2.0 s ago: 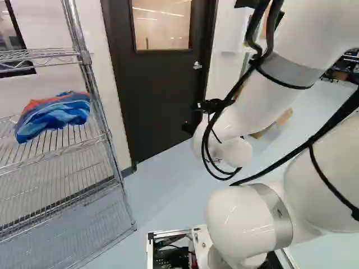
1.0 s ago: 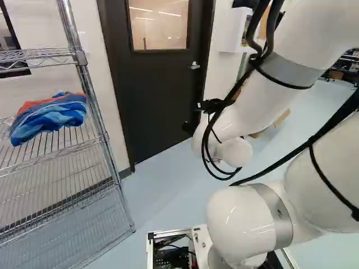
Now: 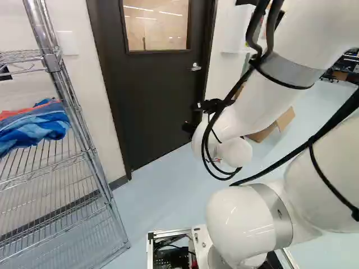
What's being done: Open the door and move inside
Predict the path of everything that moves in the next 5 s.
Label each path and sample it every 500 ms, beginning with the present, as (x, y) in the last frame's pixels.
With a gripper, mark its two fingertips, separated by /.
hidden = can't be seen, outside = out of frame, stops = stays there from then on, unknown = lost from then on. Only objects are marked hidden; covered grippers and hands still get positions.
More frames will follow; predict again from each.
dark door with window: (157, 72) (154, 74) (148, 76) (141, 80) (134, 83) (140, 84) (150, 85) (148, 85) (145, 86) stops
robot's right gripper: (186, 122)/(210, 121) (186, 122)/(210, 121) (186, 122)/(210, 121) (186, 122)/(210, 121) (186, 122)/(210, 121) (186, 122)/(210, 121) (186, 122)/(210, 121) (186, 122)/(210, 121) (186, 122)/(210, 121) (186, 116)/(210, 115) (186, 107)/(210, 107)

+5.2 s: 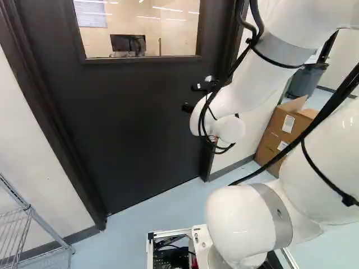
robot's right gripper: (186, 104)/(210, 103) (185, 95)/(209, 95) (185, 87)/(209, 87) (184, 80)/(208, 80) (181, 80)/(204, 80) (177, 85)/(199, 85) (177, 92)/(198, 91) (177, 97)/(198, 96) (177, 97)/(198, 96) (181, 94)/(204, 93) (184, 88)/(207, 87)

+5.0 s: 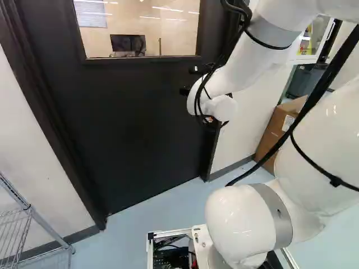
dark door with window: (142, 87) (142, 87) (142, 87) (142, 87) (142, 87) (142, 87) (142, 86) (141, 86) (139, 85) (138, 84) (136, 83)
robot's right gripper: (184, 88)/(207, 87) (185, 81)/(209, 81) (187, 79)/(210, 79) (187, 81)/(208, 82) (186, 88)/(208, 88) (186, 93)/(207, 93) (186, 96)/(206, 96) (191, 93)/(210, 97) (191, 93)/(209, 98) (186, 91)/(203, 96) (180, 89)/(197, 94)

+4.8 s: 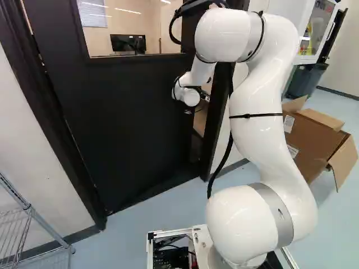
dark door with window: (136, 83) (135, 82) (133, 82) (131, 81) (128, 81) (126, 80) stops
robot's right gripper: (183, 89)/(200, 94) (176, 91)/(193, 94) (164, 94)/(182, 94) (150, 96)/(168, 92) (144, 94)/(161, 90) (142, 94)/(159, 89) (143, 96)/(161, 91) (145, 98)/(164, 93) (150, 101)/(169, 96) (156, 103)/(176, 99) (163, 105)/(184, 102)

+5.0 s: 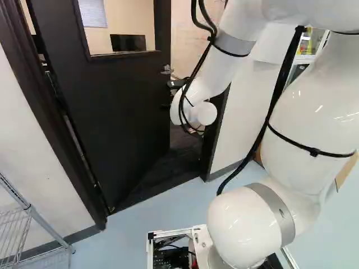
dark door with window: (123, 80) (123, 80) (123, 80) (123, 80) (123, 80) (123, 80) (129, 80) (142, 80) (156, 82) (168, 83) (176, 86)
robot's right gripper: (163, 105)/(184, 102) (170, 108)/(192, 105) (178, 110)/(201, 108) (182, 111)/(206, 110) stops

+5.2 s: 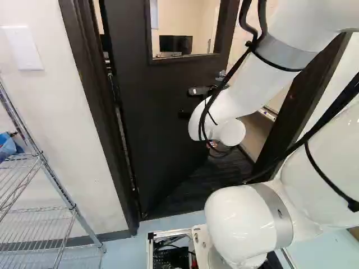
dark door with window: (179, 87) (183, 89) (187, 91) (187, 91) (187, 91) (186, 91) (183, 91) (175, 89) (168, 88) (159, 88) (150, 87)
robot's right gripper: (182, 111)/(206, 110) (182, 111)/(206, 110) (182, 111)/(206, 110) (182, 111)/(206, 110) (185, 109)/(208, 110) (188, 107)/(210, 111) (186, 106)/(208, 112) (179, 105)/(201, 110) (172, 103)/(194, 108) (165, 101)/(186, 106) (158, 100)/(178, 103)

